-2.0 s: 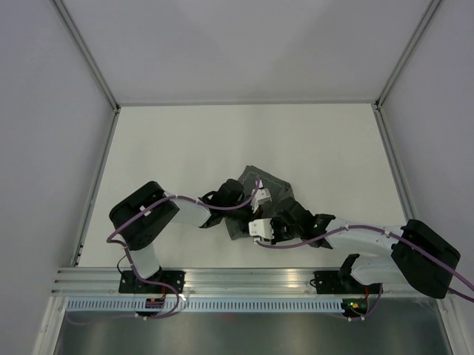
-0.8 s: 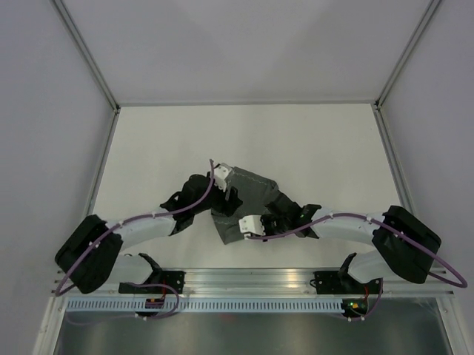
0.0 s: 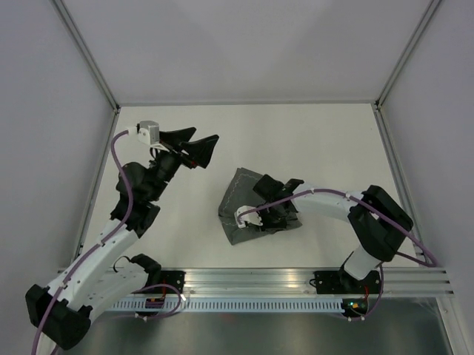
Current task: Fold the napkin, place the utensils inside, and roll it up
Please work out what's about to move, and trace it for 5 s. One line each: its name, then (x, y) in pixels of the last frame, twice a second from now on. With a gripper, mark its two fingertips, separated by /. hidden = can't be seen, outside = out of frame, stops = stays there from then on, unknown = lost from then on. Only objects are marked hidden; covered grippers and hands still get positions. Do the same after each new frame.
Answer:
dark grey napkin: (255, 209) (259, 209) (267, 216) (269, 218) (270, 218) (270, 218) (270, 218) (270, 218) (270, 216) (266, 213) (264, 212)
robot's left gripper: (196, 127)/(216, 134) (222, 161)/(240, 179) (249, 212)/(263, 231) (256, 227)/(263, 249) (265, 234)/(268, 253) (269, 234)/(273, 249) (270, 233)/(274, 248) (270, 233)/(273, 241) stops
robot's right gripper: (271, 232)/(270, 230) (270, 233)/(270, 231) (274, 242)/(274, 241) (275, 243)/(275, 242) (275, 243)/(275, 242) (275, 243)/(275, 242) (275, 243)/(276, 242) (275, 243)/(276, 242) (277, 242)/(277, 241) (274, 213)/(274, 210) (287, 210)/(288, 208)

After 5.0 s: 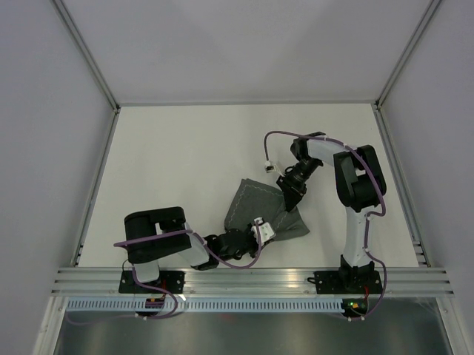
dark grey napkin: (264, 212) (264, 212) (264, 212) (263, 212) (259, 212) (257, 212) (256, 212) (255, 212) (253, 212) (251, 212) (248, 212)
robot's left gripper: (271, 235)/(273, 239) (271, 235)/(273, 239) (271, 235)/(273, 239) (271, 235)/(273, 239) (269, 235)/(272, 238) (268, 235)/(270, 238) (268, 235)/(270, 238) (267, 234)/(269, 237) (266, 234)/(268, 237) (263, 235)/(265, 238) (260, 236)/(262, 239)
robot's right gripper: (287, 210)/(288, 208) (291, 195)/(293, 191) (304, 214)/(305, 210) (301, 220)/(301, 212) (289, 238)/(287, 227) (284, 234)/(283, 223) (279, 230)/(278, 220) (285, 247)/(282, 235) (277, 236)/(275, 223) (274, 238)/(272, 224) (274, 240)/(270, 227)

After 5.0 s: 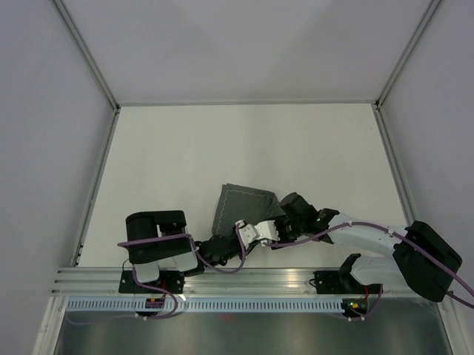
dark grey napkin: (247, 212) (247, 212) (246, 211) (246, 210) (247, 210) (247, 207) (248, 204) (253, 205) (267, 213) stops
robot's left gripper: (261, 235)/(263, 238) (261, 235)/(262, 238) (251, 228)/(259, 238) (238, 222)/(250, 233) (227, 203)/(237, 205) (236, 191)/(239, 192) (235, 180)/(239, 180) (216, 145)/(228, 145) (218, 159)/(228, 164) (247, 210)/(254, 223) (258, 226)/(261, 240)
robot's right gripper: (273, 241)/(270, 228) (271, 236)/(270, 232) (270, 234)/(269, 229) (269, 232)/(268, 228) (267, 231)/(266, 226) (267, 228)/(266, 224) (267, 228)/(267, 224) (268, 228)/(268, 226) (276, 238)/(276, 237) stops

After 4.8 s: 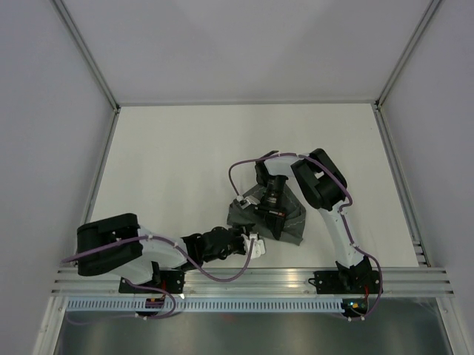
dark grey napkin: (270, 214) (270, 214) (270, 214) (272, 213) (273, 211) (268, 205) (265, 202) (263, 201) (263, 201) (262, 201) (256, 201)
robot's left gripper: (256, 224)/(259, 237) (265, 223)/(267, 237) (270, 227)/(270, 238) (268, 223)/(269, 233) (271, 222)/(272, 228) (269, 220)/(269, 224) (269, 219)/(270, 223) (269, 217)/(270, 220) (268, 216)/(270, 220) (268, 217)/(269, 221) (259, 211)/(262, 217)
robot's right gripper: (277, 239)/(278, 238) (277, 239)/(278, 238) (277, 238)/(278, 237) (278, 238)/(279, 237) (280, 232)/(281, 231) (276, 194)/(279, 189) (295, 174)/(299, 168) (296, 210)/(297, 198) (282, 223)/(280, 209) (280, 221)/(279, 215) (275, 216)/(275, 216)

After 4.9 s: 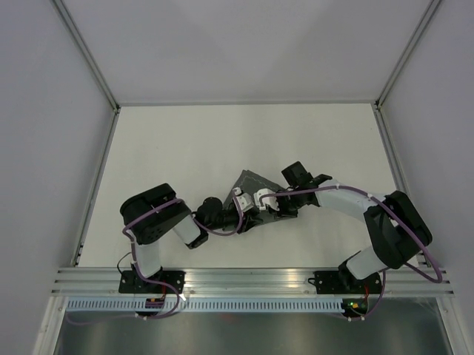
robot's left gripper: (260, 213)/(263, 219) (240, 187)/(249, 195) (247, 198)/(257, 213) (256, 213)/(260, 231) (260, 214)/(262, 223) (263, 217)/(263, 217) stops
robot's right gripper: (275, 216)/(275, 216) (275, 215)/(275, 215) (275, 215)/(275, 215) (276, 216)/(276, 216) (278, 217)/(278, 217) (280, 213)/(281, 211) (288, 193)/(289, 185) (281, 222)/(279, 211) (275, 219)/(274, 208) (275, 221)/(273, 208) (273, 220)/(271, 212)

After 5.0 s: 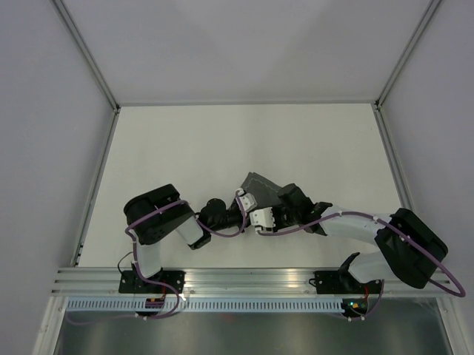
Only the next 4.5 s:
dark grey napkin: (262, 200) (256, 198) (250, 196) (255, 186) (259, 181) (263, 182) (266, 185) (274, 196) (279, 202) (279, 198)
robot's left gripper: (263, 215)/(263, 215) (252, 208)/(258, 216) (233, 198)/(246, 208) (215, 165)/(237, 171) (210, 158)/(224, 155) (233, 182)/(244, 185) (248, 188)/(250, 189) (254, 186)/(262, 189) (254, 197)/(262, 204) (260, 198)/(261, 199)
robot's right gripper: (272, 218)/(271, 212) (266, 212)/(266, 211) (264, 210)/(264, 209) (269, 197)/(269, 196) (272, 193)/(272, 192) (272, 193)/(272, 192) (273, 195)/(273, 195) (278, 208)/(278, 208) (281, 215)/(281, 214) (281, 210)/(284, 206)

